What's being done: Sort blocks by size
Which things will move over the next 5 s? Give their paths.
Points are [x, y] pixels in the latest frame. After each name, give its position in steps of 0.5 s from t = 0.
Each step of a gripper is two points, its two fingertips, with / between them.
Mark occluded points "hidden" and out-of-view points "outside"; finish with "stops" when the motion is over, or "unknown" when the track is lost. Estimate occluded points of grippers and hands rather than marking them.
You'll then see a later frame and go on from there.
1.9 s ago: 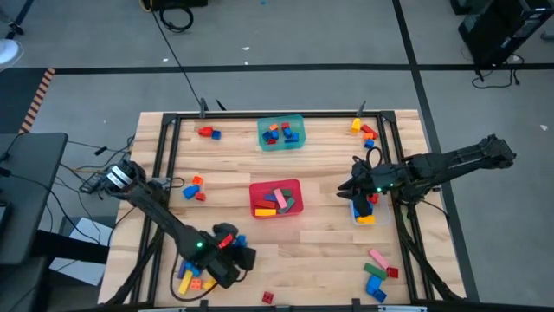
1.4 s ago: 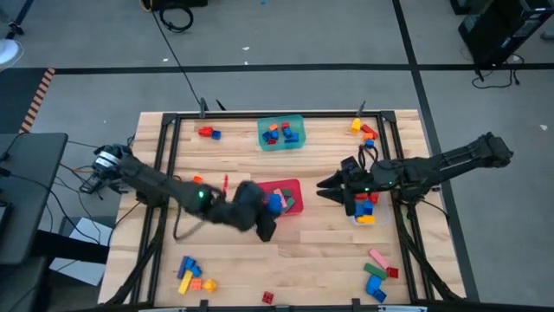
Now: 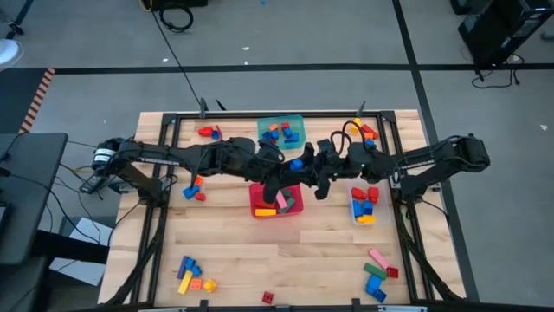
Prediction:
large blue block: [296, 166] [299, 160] [318, 170] [341, 183] [363, 197] [369, 199] stops
robot's left gripper: [298, 174]/[300, 181] [297, 169]/[300, 180] [297, 165]/[300, 178] [295, 159]/[300, 172] [295, 159]/[300, 172] [281, 159]/[287, 170] [224, 158]/[235, 166] [205, 193]/[217, 200] [195, 227]/[208, 232] [182, 256]/[196, 261] [175, 268]/[188, 273]
robot's right gripper: [284, 172]/[282, 165] [285, 168]/[284, 161] [316, 153]/[318, 149] [361, 181]/[367, 178] [360, 192]/[368, 189] [363, 193]/[372, 188] [352, 183]/[361, 179] [347, 182]/[356, 178] [346, 183]/[355, 178] stops

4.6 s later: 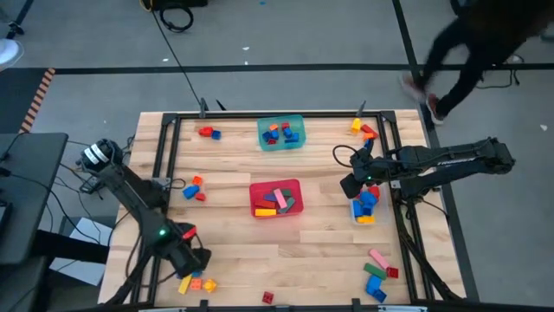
robot's left gripper: [180, 259]/[194, 263] [175, 269]/[189, 274] [173, 270]/[187, 276] [173, 269]/[187, 274] [173, 267]/[186, 272] [172, 266]/[185, 271] [175, 263]/[187, 268] [179, 263]/[187, 266] [182, 261]/[186, 263] [174, 252]/[177, 254] [191, 204]/[194, 205]
robot's right gripper: [344, 183]/[352, 178] [343, 183]/[351, 177] [343, 183]/[351, 177] [343, 183]/[351, 177] [343, 183]/[351, 177] [343, 183]/[350, 177] [343, 183]/[349, 177] [341, 183]/[348, 177] [341, 183]/[347, 177] [341, 183]/[347, 177] [334, 184]/[341, 178]

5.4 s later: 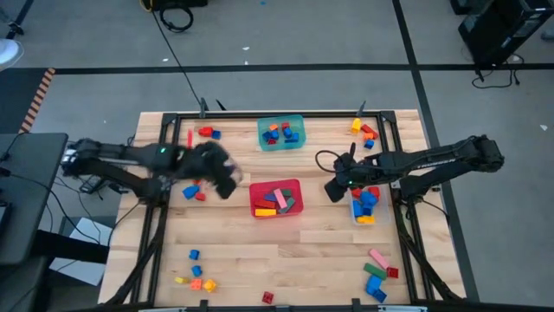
long purple block: hidden [255, 176] hidden [287, 189] hidden hidden [275, 192] stops
red tray with long blocks: [276, 198] [281, 200] [299, 206] [298, 206] [292, 203] [288, 201] stops
robot's left gripper: [230, 169]/[232, 172] [262, 182]/[263, 185] [272, 177]/[273, 181] [294, 194]/[294, 197] [290, 197]/[290, 200] [279, 189]/[280, 193] [279, 187]/[281, 196] [277, 161]/[281, 171] [255, 165]/[260, 175] [249, 186]/[253, 195] [247, 197]/[250, 208]
robot's right gripper: [330, 186]/[337, 181] [327, 182]/[334, 180] [326, 182]/[333, 180] [327, 187]/[333, 184] [328, 192]/[334, 188] [329, 193]/[335, 188] [329, 193]/[335, 188] [334, 182]/[339, 178] [325, 192]/[330, 185] [354, 218]/[359, 207] [386, 259]/[396, 251]

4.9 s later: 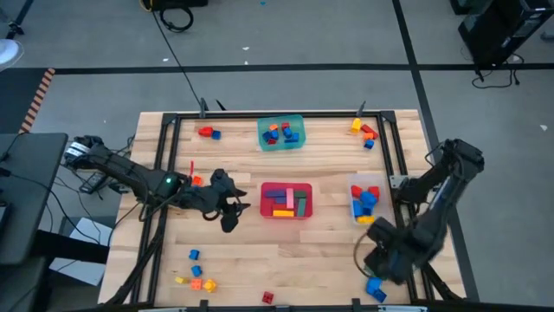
long pink block: hidden [378, 258] hidden hidden hidden hidden hidden hidden [273, 198] stops
robot's left gripper: [247, 194]/[251, 205] [249, 200]/[251, 211] [251, 203]/[253, 215] [251, 203]/[252, 214] [239, 190]/[241, 202] [230, 183]/[232, 195] [223, 187]/[224, 199] [222, 189]/[223, 201] [227, 199]/[226, 211] stops
robot's right gripper: [380, 254]/[389, 245] [382, 262]/[394, 255] [372, 260]/[382, 254] [370, 247]/[375, 244] [345, 214]/[349, 209] [283, 198]/[285, 192] [279, 204]/[283, 196] [302, 217]/[314, 204] [356, 272]/[370, 263] [381, 306]/[394, 297] [377, 302]/[389, 293]

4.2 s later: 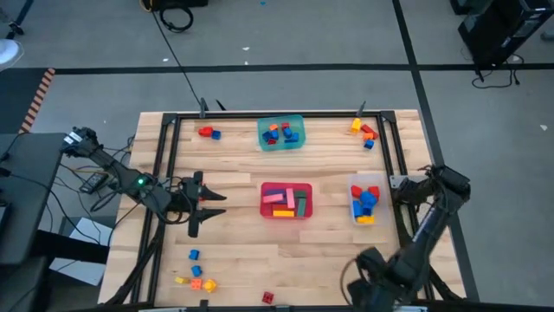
robot's left gripper: [227, 199]/[226, 211] [227, 201]/[226, 213] [227, 202]/[226, 213] [227, 202]/[226, 213] [227, 202]/[226, 213] [227, 202]/[226, 213] [227, 197]/[226, 208] [221, 180]/[222, 190] [221, 170]/[223, 180] [221, 170]/[223, 180] [224, 174]/[226, 183]
robot's right gripper: [369, 290]/[384, 282] [378, 306]/[391, 297] [377, 300]/[388, 291] [377, 300]/[387, 292] [379, 308]/[385, 303] [345, 263]/[352, 259] [290, 184]/[297, 178] [275, 117]/[281, 113] [274, 133]/[279, 129] [275, 134]/[283, 129] [289, 141]/[298, 134]

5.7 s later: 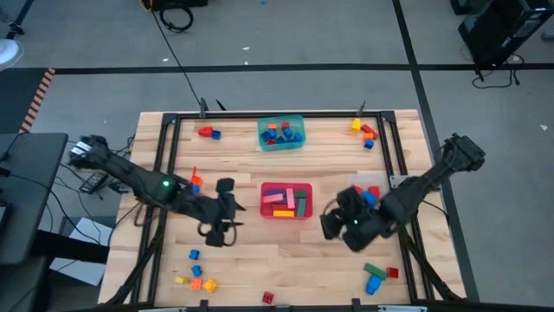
robot's left gripper: [246, 210]/[243, 223] [259, 248]/[255, 260] [276, 285]/[270, 297] [273, 295]/[268, 307] [273, 292]/[268, 304] [275, 282]/[271, 294] [274, 282]/[273, 287] [281, 237]/[280, 243] [284, 141]/[284, 146] [275, 123]/[278, 130] [273, 124]/[277, 134]
robot's right gripper: [321, 216]/[331, 211] [330, 233]/[340, 225] [343, 245]/[351, 236] [345, 247]/[352, 237] [344, 247]/[352, 237] [344, 246]/[352, 237] [344, 246]/[352, 236] [345, 246]/[352, 235] [343, 223]/[353, 216] [336, 201]/[349, 198] [335, 197]/[347, 194]

